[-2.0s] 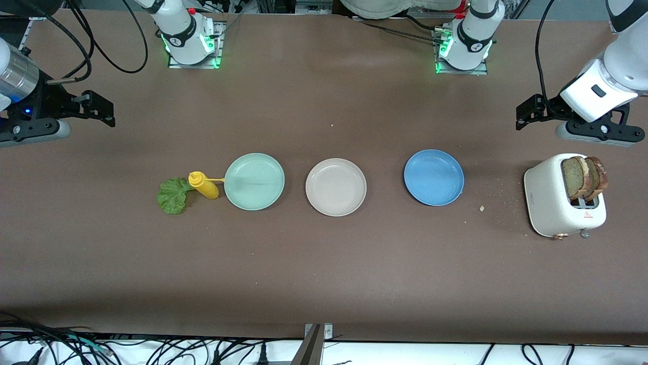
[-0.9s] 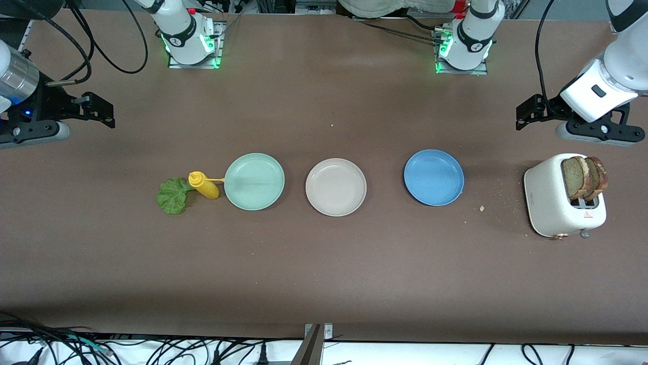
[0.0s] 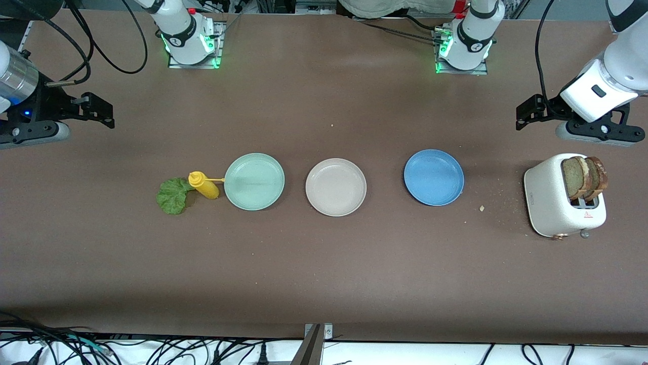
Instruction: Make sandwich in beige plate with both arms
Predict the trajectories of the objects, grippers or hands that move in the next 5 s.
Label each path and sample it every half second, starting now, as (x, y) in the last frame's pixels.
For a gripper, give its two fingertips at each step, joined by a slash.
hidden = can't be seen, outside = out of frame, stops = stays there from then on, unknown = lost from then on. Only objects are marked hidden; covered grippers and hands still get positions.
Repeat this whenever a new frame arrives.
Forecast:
robot's left gripper: (519, 126)/(558, 131) (519, 126)/(558, 132) (522, 130)/(561, 134) (530, 132)/(569, 136) stops

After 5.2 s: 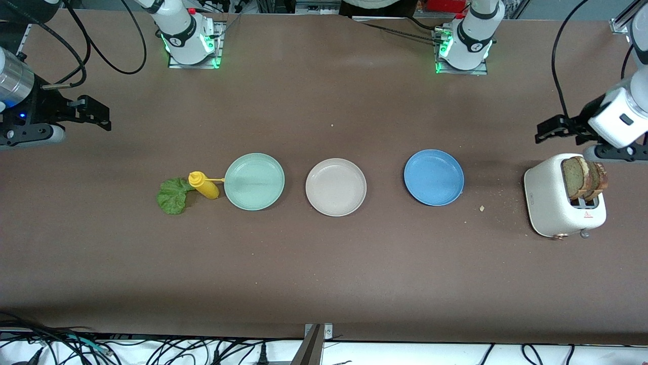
bread slice: (575, 178) (575, 178) (575, 178) (575, 178) (574, 179) (573, 180) (581, 179) (553, 168) (453, 156) (377, 164) (352, 171)
robot's left gripper: (539, 140)/(576, 141) (567, 157)/(605, 160) (568, 174)/(604, 178) (567, 173)/(599, 177) (563, 173)/(591, 175) (571, 174)/(575, 175) (598, 170)/(602, 170) (559, 160)/(562, 160) (457, 149)/(459, 149) (382, 160)/(384, 160) (356, 171)/(358, 171)

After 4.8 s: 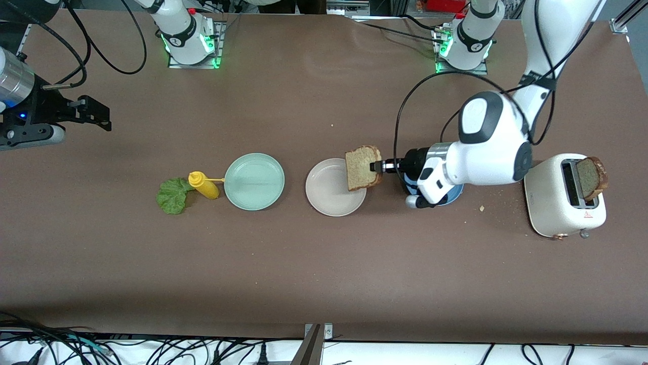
bread slice: (362, 167) (340, 175) (329, 179) (333, 185) (337, 186) stops
robot's left gripper: (370, 166)/(372, 166) (347, 174)/(349, 174) (337, 177)/(338, 178) (337, 180)/(346, 184) (354, 185)/(370, 195) (387, 185)/(405, 198) (437, 179)/(463, 195) (488, 155)/(526, 167) (507, 122)/(550, 129) (510, 118)/(553, 125) (500, 117)/(542, 123)
robot's right gripper: (65, 132)/(108, 127) (65, 132)/(107, 127) (65, 132)/(107, 127) (65, 132)/(107, 127) (65, 132)/(107, 127) (65, 132)/(107, 127) (58, 137)/(101, 133) (58, 139)/(99, 136) (72, 143)/(110, 130) (111, 184)/(134, 155) (155, 192)/(165, 160)

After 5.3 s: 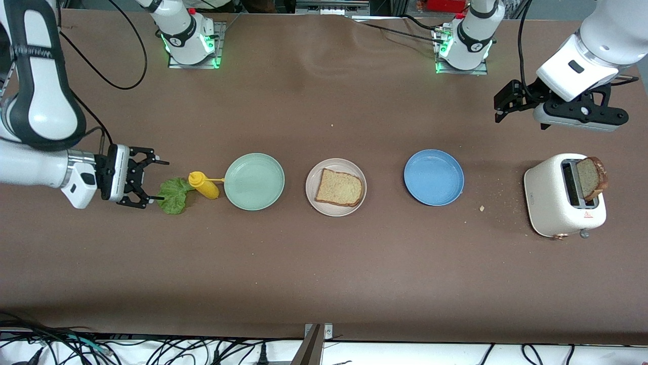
yellow mustard bottle: (205, 186) (205, 186) (205, 186) (206, 184) (207, 182) (205, 182) (208, 185) (228, 175) (253, 156) (273, 156) (274, 168)
robot's left gripper: (498, 119)/(539, 125) (501, 118)/(541, 123) (515, 114)/(553, 118) (532, 115)/(575, 118) (534, 123)/(577, 125) (529, 137)/(570, 139) (526, 146)/(566, 148) stops
robot's right gripper: (163, 197)/(167, 165) (183, 208)/(184, 179) (192, 210)/(192, 182) (201, 202)/(200, 175) (206, 192)/(204, 168) (208, 188)/(207, 178) (198, 188)/(199, 184) (220, 178)/(221, 174) (255, 158)/(256, 154) (275, 153)/(276, 150) (265, 169)/(266, 166)

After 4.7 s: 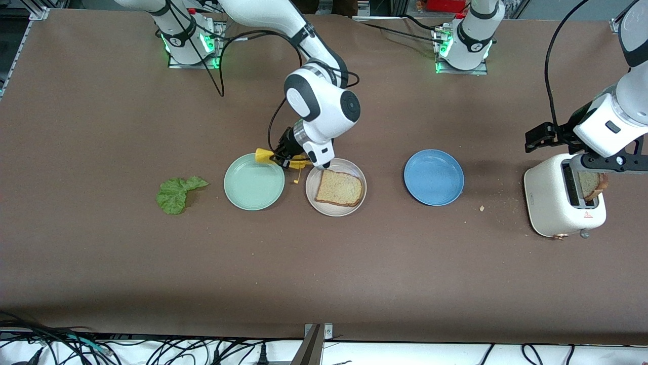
yellow mustard bottle: (280, 159) (271, 172) (271, 175) (257, 180) (243, 185) (222, 188) (206, 189) (207, 190) (211, 188) stops
robot's right gripper: (271, 159)/(272, 156) (262, 173)/(263, 170) (264, 176)/(264, 172) (257, 184)/(259, 180) (238, 187)/(239, 182) (208, 193)/(208, 188) (209, 195)/(208, 191) (206, 194)/(205, 191) (214, 192)/(213, 188) (216, 191)/(215, 187) (209, 201)/(207, 186)

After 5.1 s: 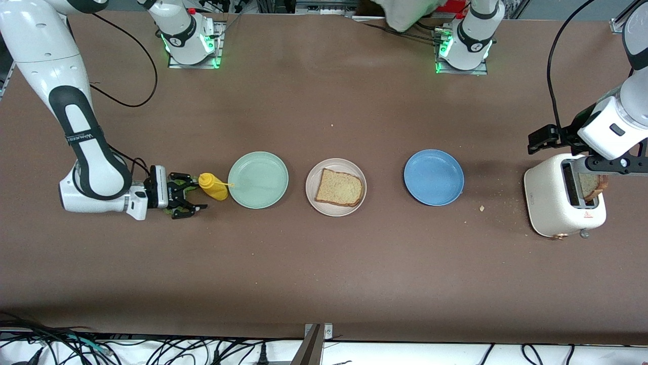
green lettuce leaf: (178, 194) (179, 193) (180, 192) (179, 188) (175, 179) (171, 170) (186, 165) (233, 168) (280, 172) (322, 179) (339, 188)
robot's right gripper: (206, 204)/(204, 185) (174, 208)/(172, 181) (177, 199)/(177, 174) (183, 193)/(183, 182) (178, 192)/(178, 189) (167, 176)/(167, 174) (178, 159)/(178, 156) (233, 150)/(234, 147) (274, 165)/(275, 163) (323, 174)/(325, 173) (342, 183)/(343, 182)

